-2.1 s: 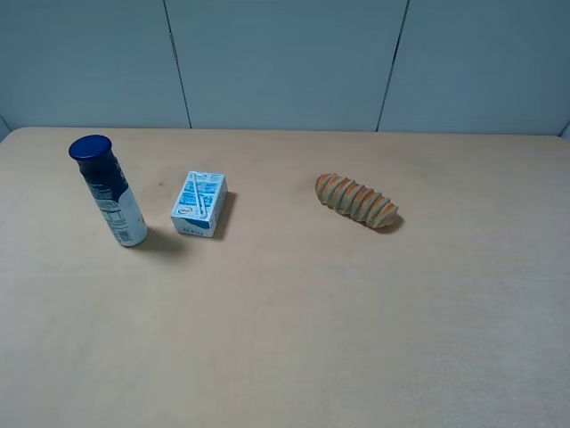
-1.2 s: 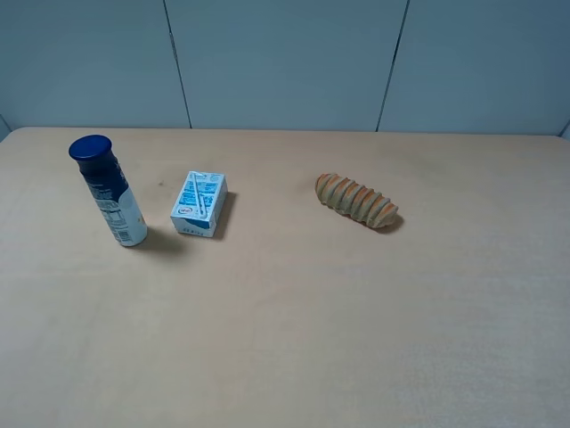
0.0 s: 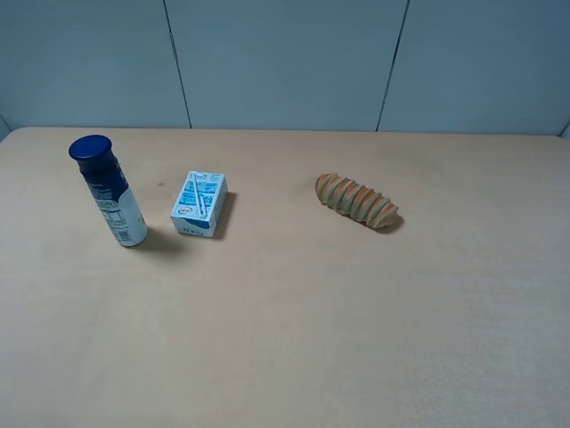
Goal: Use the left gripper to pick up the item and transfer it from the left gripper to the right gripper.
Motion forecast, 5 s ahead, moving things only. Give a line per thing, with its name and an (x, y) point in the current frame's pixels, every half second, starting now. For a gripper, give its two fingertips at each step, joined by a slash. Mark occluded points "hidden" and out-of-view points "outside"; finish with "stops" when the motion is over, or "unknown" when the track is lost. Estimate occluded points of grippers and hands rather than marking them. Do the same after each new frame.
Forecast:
blue and white bottle: (110, 192) (110, 192) (110, 192) (110, 192) (110, 192) (110, 192) (110, 192) (109, 191) (105, 168) (138, 137) (203, 132)
left gripper: outside outside outside (12, 152)/(92, 165) (47, 162)/(120, 179) (68, 174)/(135, 192) (77, 180)/(134, 197) (88, 184)/(123, 192) (84, 163)/(121, 170) (114, 131)/(150, 130) (176, 128)/(209, 112)

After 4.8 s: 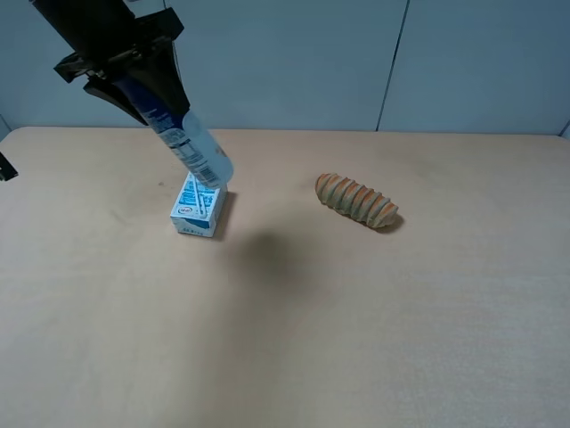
blue and white bottle: (175, 130) (231, 134) (262, 144) (273, 150) (273, 150) stops
left gripper: (149, 124)/(183, 115) (204, 132)/(235, 110) (233, 146)/(260, 114) (244, 156)/(268, 117) (244, 156)/(268, 117) (244, 156)/(268, 117) (245, 155)/(269, 116) stops
right gripper: outside outside outside outside (479, 227)/(540, 152) (379, 197)/(427, 123) (321, 196)/(360, 123) (288, 200)/(324, 128) (286, 196)/(313, 146) (289, 190)/(308, 159) (290, 190)/(308, 159)

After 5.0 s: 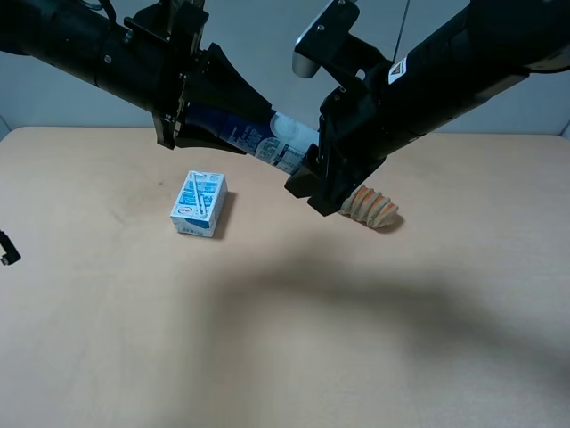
left gripper: (246, 152)/(270, 113) (247, 148)/(275, 94) (244, 152)/(281, 83) (228, 145)/(258, 72) (189, 100)/(208, 21) (107, 72)/(130, 7) (15, 50)/(62, 12) outside outside outside outside

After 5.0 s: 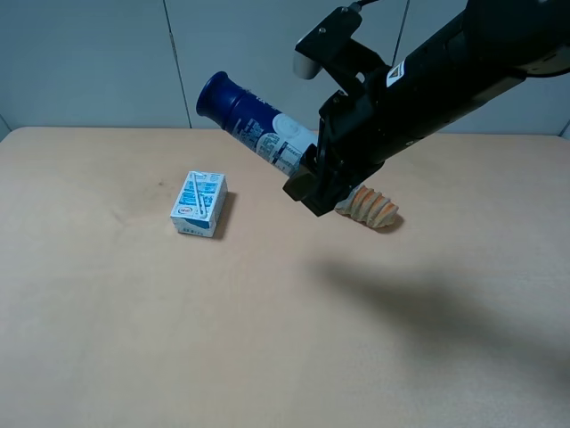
blue and white bottle: (276, 139) (275, 138) (281, 131) (306, 133) (334, 173) (360, 222) (351, 246) (341, 271) (338, 282) (338, 288) (338, 288)
right gripper: (288, 193)/(306, 157) (287, 193)/(306, 156) (283, 186)/(303, 146) (296, 177)/(315, 141) (326, 219)/(343, 183) (357, 272)/(374, 235) (352, 295)/(365, 259) (347, 317)/(356, 283) (342, 325)/(355, 289) (336, 323)/(356, 286) (334, 299)/(353, 264)

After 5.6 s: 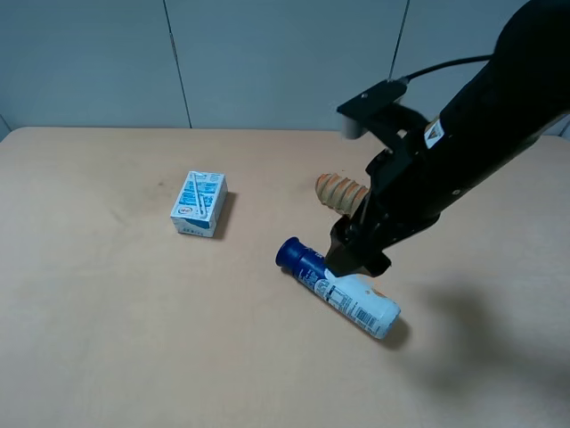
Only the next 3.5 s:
right gripper: (331, 268)/(349, 237) (401, 254)/(437, 211) (509, 297)/(560, 211) (558, 363)/(568, 281) outside outside outside outside

